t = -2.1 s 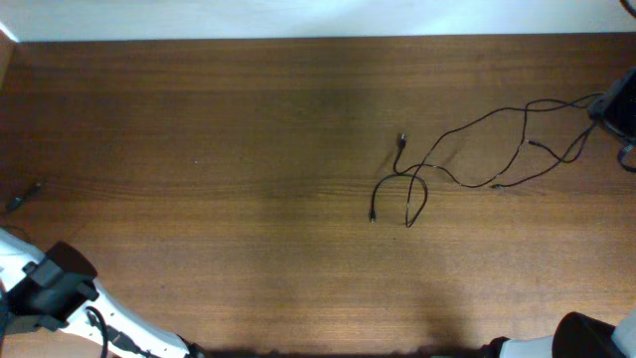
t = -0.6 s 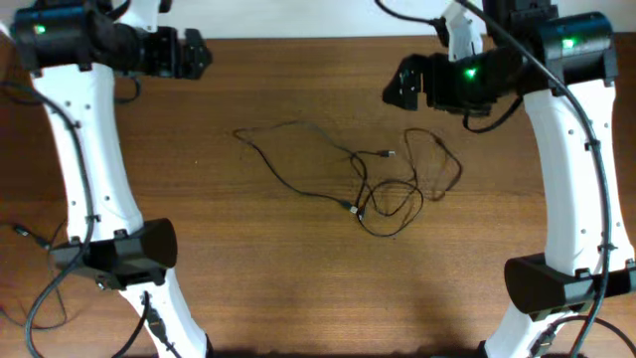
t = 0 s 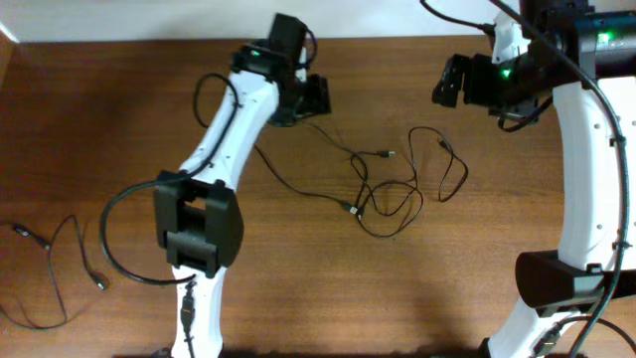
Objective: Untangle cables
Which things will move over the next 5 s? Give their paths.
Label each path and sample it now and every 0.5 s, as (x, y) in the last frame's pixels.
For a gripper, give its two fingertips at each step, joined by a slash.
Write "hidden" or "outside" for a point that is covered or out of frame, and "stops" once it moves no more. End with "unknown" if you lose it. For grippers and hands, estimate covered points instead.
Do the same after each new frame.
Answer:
thick black cable: (325, 176) (325, 176) (287, 113) (180, 115) (88, 126) (43, 143) (37, 144) stops
thin wavy black cable: (410, 173) (410, 173) (390, 156) (364, 160) (349, 162) (349, 162) (349, 162) (349, 162) (349, 162) (256, 139) (101, 99)
robot's left gripper: (302, 117)/(331, 108) (317, 138)/(333, 129) (266, 25)/(266, 25) outside outside outside (13, 96)/(65, 70) (297, 104)/(332, 134) (341, 167)/(356, 185) (356, 160)/(356, 160) (117, 1)/(117, 1)
robot's right gripper: (435, 96)/(487, 109) (432, 114)/(483, 126) (431, 111)/(483, 123) (431, 110)/(483, 122) (431, 109)/(482, 122) (431, 107)/(482, 119) (431, 109)/(482, 121) (491, 109)/(541, 134) (491, 109)/(540, 134) (487, 110)/(537, 133) (475, 112)/(526, 132)

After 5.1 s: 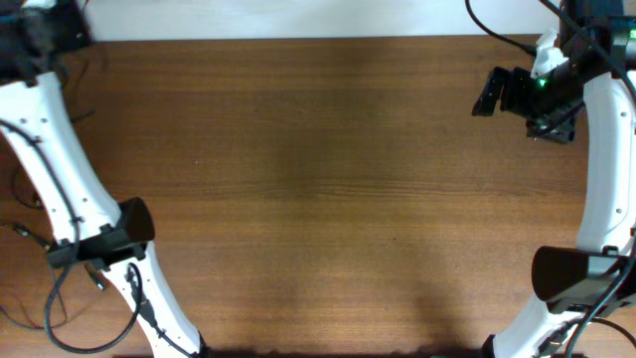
thin wavy black cable: (70, 92) (104, 124) (138, 156) stops
robot's left gripper: (74, 24)/(74, 24) (47, 102)/(98, 78) (43, 84)/(101, 57) (45, 83)/(102, 57) (46, 84)/(103, 58) (46, 84)/(103, 57) (46, 84)/(103, 57) (102, 166)/(154, 138) (155, 181)/(209, 183) (173, 213)/(226, 218) (167, 218)/(222, 221)
robot's right gripper: (474, 112)/(525, 132) (459, 114)/(511, 131) (498, 135)/(564, 142) (503, 117)/(571, 119) (476, 196)/(537, 190) (455, 218)/(507, 212) stops

